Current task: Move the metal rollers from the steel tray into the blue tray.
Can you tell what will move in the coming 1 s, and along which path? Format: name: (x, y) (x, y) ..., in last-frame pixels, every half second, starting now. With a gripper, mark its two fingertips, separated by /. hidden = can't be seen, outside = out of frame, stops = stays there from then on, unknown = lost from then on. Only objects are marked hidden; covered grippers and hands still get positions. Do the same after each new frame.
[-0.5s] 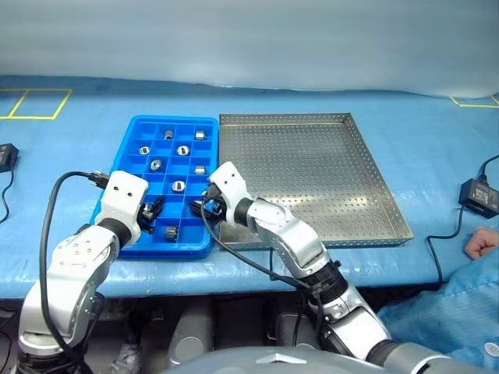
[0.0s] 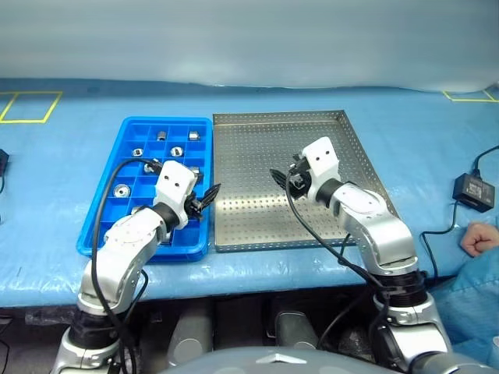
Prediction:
right gripper: (270, 171)/(271, 168) (269, 183)/(270, 181) (268, 191)/(269, 189)

